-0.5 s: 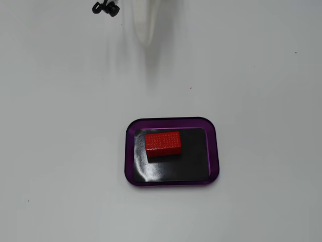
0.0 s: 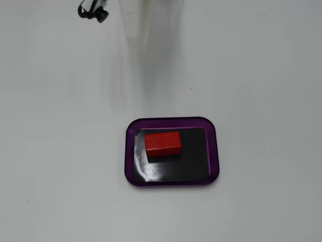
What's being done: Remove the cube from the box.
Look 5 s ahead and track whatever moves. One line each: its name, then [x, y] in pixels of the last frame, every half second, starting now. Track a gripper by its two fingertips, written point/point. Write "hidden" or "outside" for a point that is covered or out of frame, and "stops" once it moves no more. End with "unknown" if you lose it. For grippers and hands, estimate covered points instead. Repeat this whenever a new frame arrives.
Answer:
red block: [163, 144] [163, 144] [163, 144] [163, 140] [161, 116] [159, 93] [157, 63] [173, 56] [185, 61] [183, 61] [184, 69]
white robot gripper: [134, 50]/[139, 53] [144, 92]/[147, 85] [154, 134]/[156, 116] [161, 162]/[162, 136] [161, 135]/[161, 115] [160, 108]/[160, 93] [159, 75]/[159, 66] [177, 67]/[175, 59] [188, 71]/[186, 62] stops

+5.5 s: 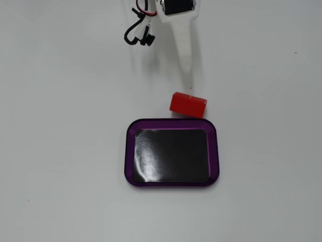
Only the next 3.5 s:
white robot gripper: [187, 72]/[184, 57] outside outside [142, 33]/[151, 43] [147, 39]/[152, 44] stops

